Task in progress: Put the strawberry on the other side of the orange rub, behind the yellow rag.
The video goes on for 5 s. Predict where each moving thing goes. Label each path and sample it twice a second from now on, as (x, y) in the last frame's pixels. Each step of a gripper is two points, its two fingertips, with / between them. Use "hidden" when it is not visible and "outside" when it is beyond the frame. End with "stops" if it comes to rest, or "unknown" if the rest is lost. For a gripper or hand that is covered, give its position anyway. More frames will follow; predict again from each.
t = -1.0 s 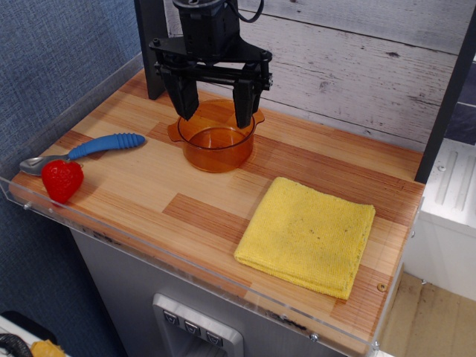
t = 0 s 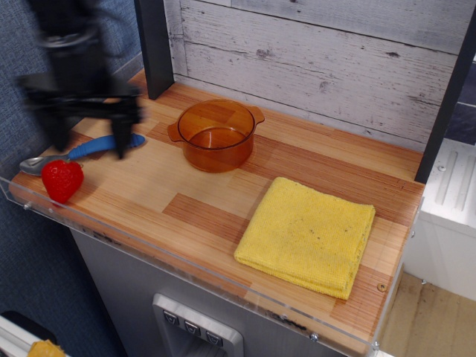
red strawberry: (62, 180) (62, 180) (62, 180) (59, 181) (54, 182) (69, 162) (152, 120) (248, 119) (297, 136) (314, 149) (317, 150)
black robot gripper: (61, 150)/(121, 157) (47, 163)/(104, 166) (34, 176)/(88, 175) (30, 183)/(81, 181) (28, 187)/(75, 184) (43, 165)/(93, 161) (126, 123)/(178, 120) (224, 121)/(273, 120) (274, 136)/(319, 138) (293, 150)/(336, 152) (292, 145)/(337, 148)

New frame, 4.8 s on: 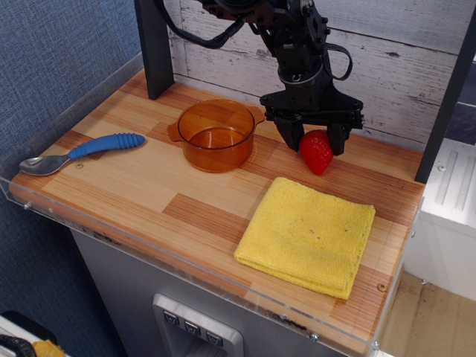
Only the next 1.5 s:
black robot gripper: (296, 151)/(338, 155) (286, 137)/(335, 139) (233, 102)/(285, 104) (157, 69)/(210, 70)

